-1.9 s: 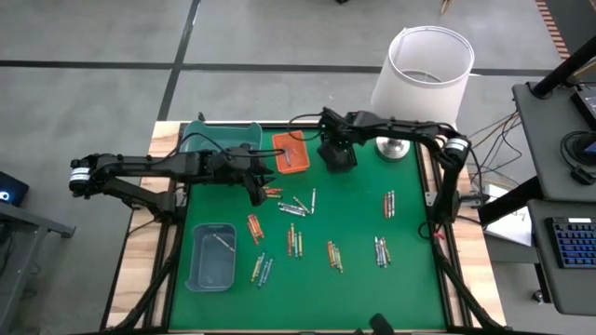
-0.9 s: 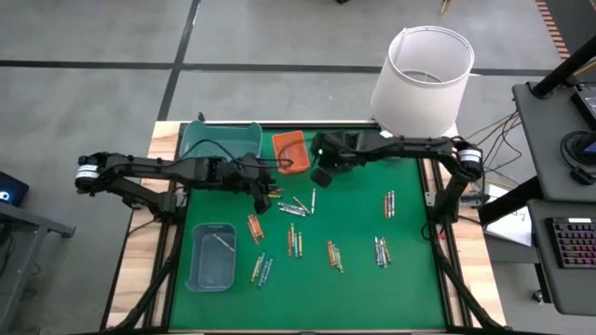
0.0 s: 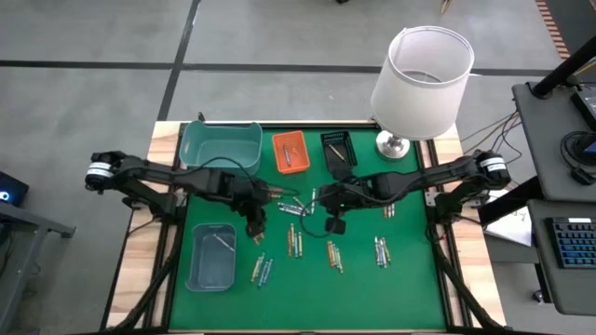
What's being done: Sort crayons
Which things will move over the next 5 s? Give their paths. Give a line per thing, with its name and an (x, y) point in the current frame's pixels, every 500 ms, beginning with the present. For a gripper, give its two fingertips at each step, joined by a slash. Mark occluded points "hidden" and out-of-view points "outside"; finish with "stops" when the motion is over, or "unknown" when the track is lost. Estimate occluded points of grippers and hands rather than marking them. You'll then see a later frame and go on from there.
robot's left gripper: (265, 216)/(266, 220) (265, 219)/(264, 225) (264, 223)/(261, 230) (263, 221)/(260, 228) (262, 221)/(259, 227) (267, 220)/(264, 227) (266, 221)/(264, 228) (267, 221)/(266, 224) (270, 209)/(269, 209) (234, 142)/(234, 142) (217, 138)/(217, 138)

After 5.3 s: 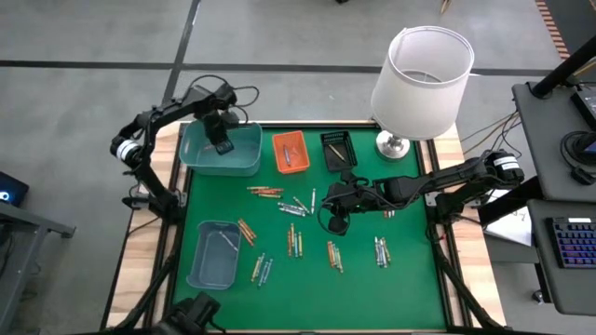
red crayon: (213, 144) hidden hidden hidden hidden hidden hidden hidden (233, 148) stops
robot's left gripper: (221, 145)/(221, 145) (234, 146)/(234, 146) (235, 148)/(235, 148) (236, 152)/(236, 153) (236, 143)/(237, 146) (254, 138)/(255, 140) (274, 164)/(274, 167) (276, 174)/(276, 177) stops
robot's right gripper: (320, 205)/(321, 202) (321, 205)/(322, 202) (321, 206)/(322, 203) (321, 206)/(322, 203) (321, 206)/(322, 203) (324, 215)/(326, 212) (343, 205)/(345, 203) (329, 187)/(331, 184) (310, 191)/(309, 187) (312, 194)/(310, 192) (312, 194)/(309, 192)

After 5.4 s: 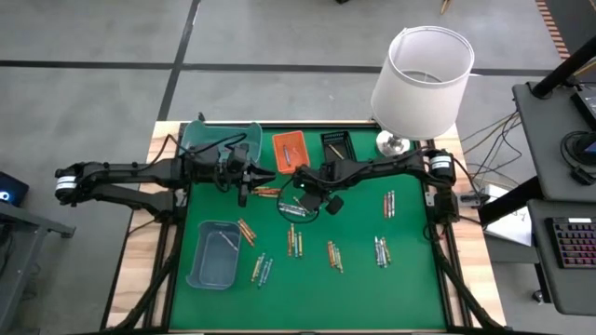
white crayon: hidden hidden hidden hidden hidden hidden (318, 212) (310, 205) (302, 203) (300, 203) (280, 209)
robot's left gripper: (275, 174)/(275, 177) (275, 174)/(275, 177) (275, 174)/(275, 177) (275, 174)/(275, 177) (275, 174)/(275, 177) (279, 176)/(279, 179) (292, 195)/(292, 199) (300, 203)/(299, 208) (306, 199)/(304, 211) (305, 202)/(305, 203) (283, 207)/(283, 207)
robot's right gripper: (310, 196)/(307, 193) (312, 199)/(307, 194) (313, 199)/(309, 195) (315, 201)/(311, 197) (315, 203)/(315, 203) (321, 205)/(321, 205) (321, 214)/(321, 214) (310, 204)/(310, 204) (301, 205)/(301, 205) (301, 206)/(301, 205) (304, 201)/(305, 192)

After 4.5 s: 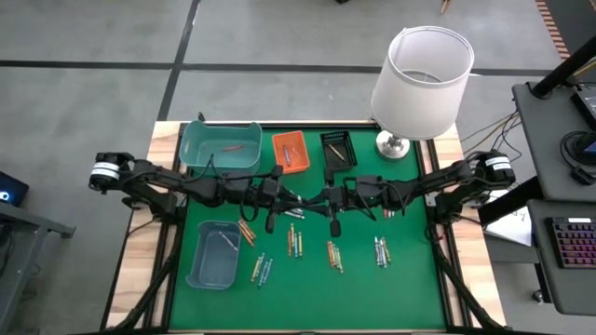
white crayon: (300, 203) (280, 209) (214, 252) (209, 255) (212, 256) (213, 253) stops
robot's left gripper: (305, 202)/(305, 203) (283, 207)/(283, 207) (222, 249)/(222, 249) (213, 252)/(215, 253) (218, 250)/(220, 253) (248, 226)/(248, 231) (264, 201)/(264, 204) (266, 185)/(266, 188) stops
robot's right gripper: (301, 206)/(301, 205) (304, 201)/(305, 192) (305, 201)/(305, 193) (307, 202)/(308, 194) (319, 203)/(321, 197) (325, 200)/(328, 195) (369, 206)/(374, 202) (384, 205)/(390, 203) (379, 203)/(385, 201) (378, 205)/(383, 202) (376, 202)/(377, 202)

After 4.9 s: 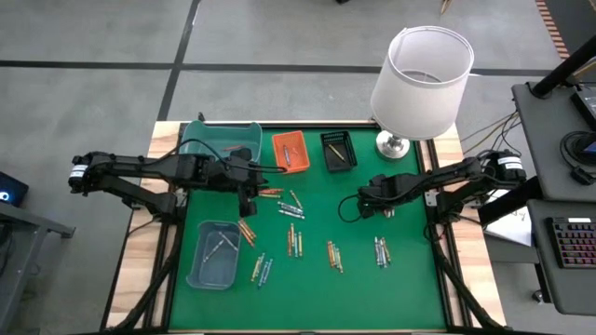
red crayon: (386, 206) (376, 206) (322, 195) (304, 196) (296, 198) (297, 199) (300, 195) hidden hidden hidden hidden
robot's left gripper: (269, 183)/(269, 186) (283, 194)/(283, 197) (288, 197)/(288, 202) (291, 194)/(290, 204) (308, 200)/(307, 209) (308, 205)/(308, 205) (304, 198)/(304, 198) (256, 146)/(256, 146) (220, 138)/(220, 138) (216, 136)/(218, 138) (241, 141)/(244, 144)
robot's right gripper: (376, 203)/(378, 202) (368, 202)/(368, 202) (320, 192)/(320, 192) (303, 195)/(303, 195) (296, 198)/(296, 198) (297, 198)/(297, 197) (302, 189)/(304, 182) (316, 183)/(319, 175) (312, 189)/(315, 181) (311, 189)/(314, 182) (319, 195)/(322, 188)

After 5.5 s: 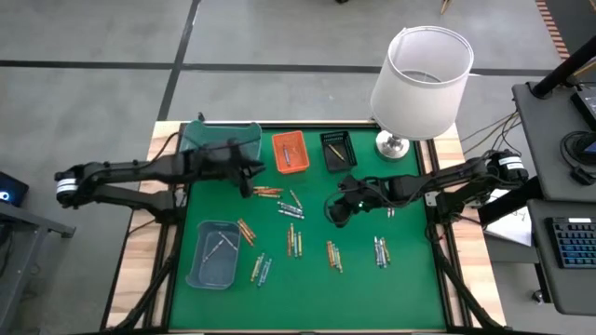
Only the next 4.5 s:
robot's left gripper: (264, 164)/(265, 168) (267, 170)/(268, 173) (268, 172)/(269, 175) (274, 176)/(275, 179) (290, 186)/(291, 188) (294, 193)/(293, 195) (298, 189)/(297, 192) (297, 193)/(294, 198) stops
robot's right gripper: (328, 209)/(333, 204) (365, 205)/(372, 200) (380, 206)/(387, 202) (372, 206)/(379, 202) (368, 205)/(374, 201) (367, 204)/(373, 199) (367, 203)/(373, 198) (365, 201)/(371, 196) (363, 200)/(369, 195) (359, 198)/(365, 193)

